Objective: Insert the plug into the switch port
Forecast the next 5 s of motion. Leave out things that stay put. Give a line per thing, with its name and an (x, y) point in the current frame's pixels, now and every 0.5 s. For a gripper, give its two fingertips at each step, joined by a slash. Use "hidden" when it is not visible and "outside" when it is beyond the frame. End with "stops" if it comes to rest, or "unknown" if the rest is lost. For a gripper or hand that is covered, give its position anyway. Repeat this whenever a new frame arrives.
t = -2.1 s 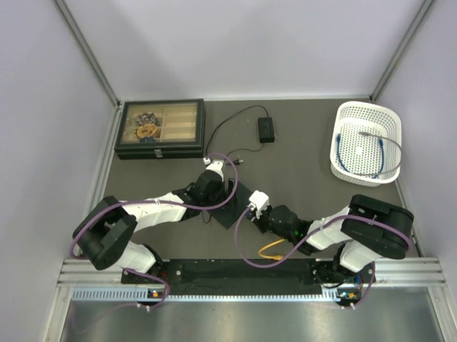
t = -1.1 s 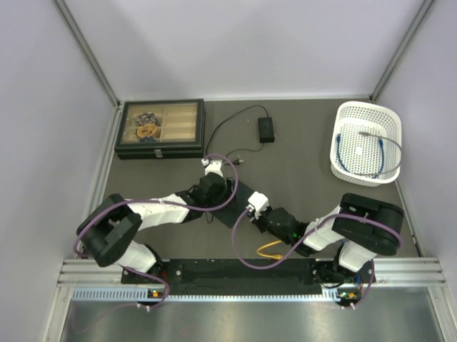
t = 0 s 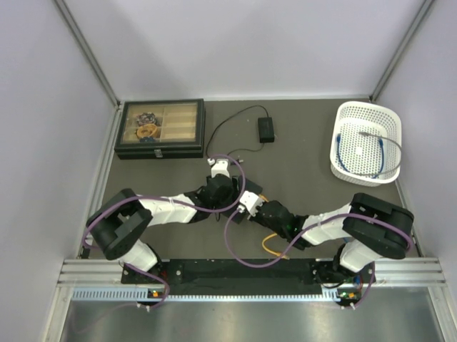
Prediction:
robot's left gripper: (227, 196)/(242, 197) (229, 195)/(244, 196) (225, 194)/(241, 196) (222, 191)/(238, 193) (223, 193)/(239, 195) (225, 193)/(240, 195) (225, 194)/(241, 195) (225, 194)/(241, 196) (226, 194)/(241, 195) (216, 184)/(236, 184) (205, 160)/(227, 159)
robot's right gripper: (254, 205)/(254, 205) (254, 204)/(254, 204) (253, 202)/(253, 202) (243, 207)/(246, 201) (244, 200)/(250, 191) (257, 208)/(264, 201) (254, 211)/(259, 204) (256, 208)/(256, 207) (255, 207)/(255, 207) (250, 201)/(252, 198) (256, 193)/(268, 182)

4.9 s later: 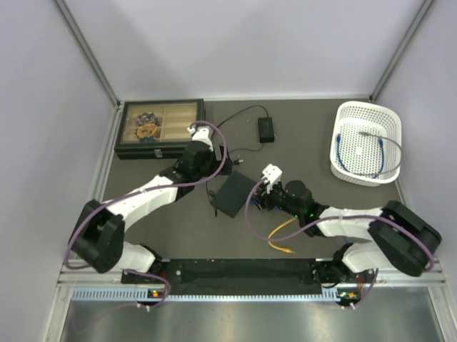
blue ethernet cable: (360, 160) (360, 160) (360, 160) (360, 160) (360, 160) (362, 158) (369, 145) (375, 128) (336, 148) (300, 192) (286, 191)
robot's left gripper: (210, 164)/(232, 163) (189, 172)/(212, 171) (187, 173)/(210, 173) (187, 174)/(210, 174) (187, 174)/(210, 174) (187, 174)/(210, 174) (187, 174)/(210, 174) (187, 174)/(210, 174) (193, 173)/(215, 175) (214, 177)/(230, 185) (228, 182)/(239, 182)
robot's right gripper: (250, 195)/(259, 186) (275, 177)/(293, 169) (322, 136)/(344, 138) (346, 130)/(361, 136) (337, 147)/(344, 149) (341, 151)/(341, 151) (355, 122)/(355, 122) (365, 100)/(365, 100) (318, 129)/(318, 129) (282, 182)/(282, 182) (264, 199)/(264, 199)

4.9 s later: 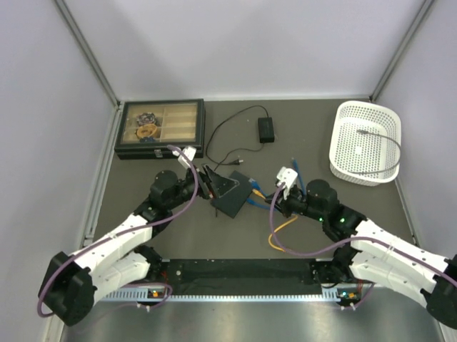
blue ethernet cable: (287, 191) (282, 191) (280, 192) (279, 191) (278, 191) (278, 192) (278, 192) (279, 193) (281, 198) stops
robot's left gripper: (226, 182)/(238, 182) (235, 184)/(243, 182) (237, 182)/(242, 180) (241, 183)/(242, 182) (240, 186)/(240, 186) (239, 185)/(239, 185) (239, 184)/(239, 184) (232, 187)/(242, 183) (217, 188)/(236, 191) (218, 191)/(236, 196) (218, 191)/(236, 196)
robot's right gripper: (266, 198)/(266, 198) (257, 199)/(257, 199) (254, 201)/(254, 201) (254, 200)/(254, 200) (250, 202)/(254, 195) (242, 200)/(245, 193) (241, 193)/(242, 191) (243, 197)/(244, 196) (251, 214)/(251, 213) (247, 216)/(248, 215) (246, 213)/(247, 212)

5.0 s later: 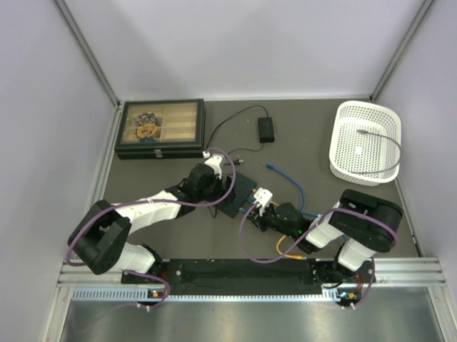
robot's left gripper: (218, 191)/(236, 196) (218, 191)/(236, 196) (219, 191)/(236, 196) (223, 195)/(239, 197) (215, 190)/(233, 193) (215, 185)/(233, 191) (217, 185)/(234, 190) (217, 186)/(234, 188) (217, 184)/(234, 186) (214, 176)/(234, 177) (201, 165)/(224, 165)
robot's right gripper: (246, 213)/(247, 212) (246, 214)/(247, 213) (245, 213)/(246, 211) (240, 211)/(241, 209) (239, 208)/(240, 207) (238, 208)/(239, 207) (238, 208)/(239, 207) (237, 207)/(238, 206) (237, 206)/(238, 205) (237, 207)/(244, 199) (254, 202)/(270, 189)

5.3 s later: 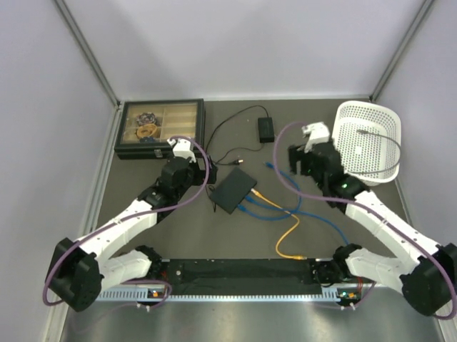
grey ethernet cable: (381, 153) (381, 153) (381, 154) (376, 156) (376, 156) (373, 154) (373, 151) (373, 153) (373, 126) (369, 92) (293, 156)
robot's right gripper: (292, 158)/(315, 154) (346, 148)/(367, 157) (366, 153)/(379, 169) (367, 156)/(376, 170) (371, 156)/(383, 171) (371, 159)/(383, 173) (374, 162)/(386, 176) (366, 170)/(373, 178) (378, 156)/(378, 156) (378, 106)/(378, 106) (308, 166)/(308, 166)

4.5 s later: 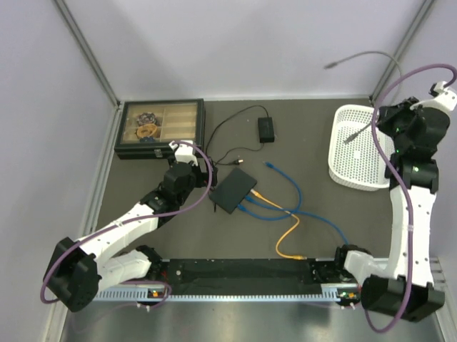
grey ethernet cable: (373, 88) (297, 152) (275, 176) (272, 176) (270, 175) (277, 184) (288, 198) (289, 203) (289, 201) (288, 196) (285, 196)
robot's left gripper: (193, 167)/(216, 168) (193, 166)/(216, 168) (221, 180)/(237, 191) (234, 183)/(245, 193) (238, 189)/(238, 189) (251, 191)/(251, 191) (257, 199)/(257, 200) (256, 198)/(256, 199) (254, 195)/(255, 197) (219, 182)/(239, 197) (220, 186)/(239, 185)
robot's right gripper: (383, 108)/(383, 108) (314, 157)/(314, 157) (295, 180)/(295, 180) (294, 181)/(294, 181) (295, 179)/(295, 178) (297, 161)/(308, 151) (272, 186)/(279, 176) (262, 200)/(266, 195) (260, 200)/(260, 200) (262, 216)/(262, 216) (264, 201)/(264, 201)

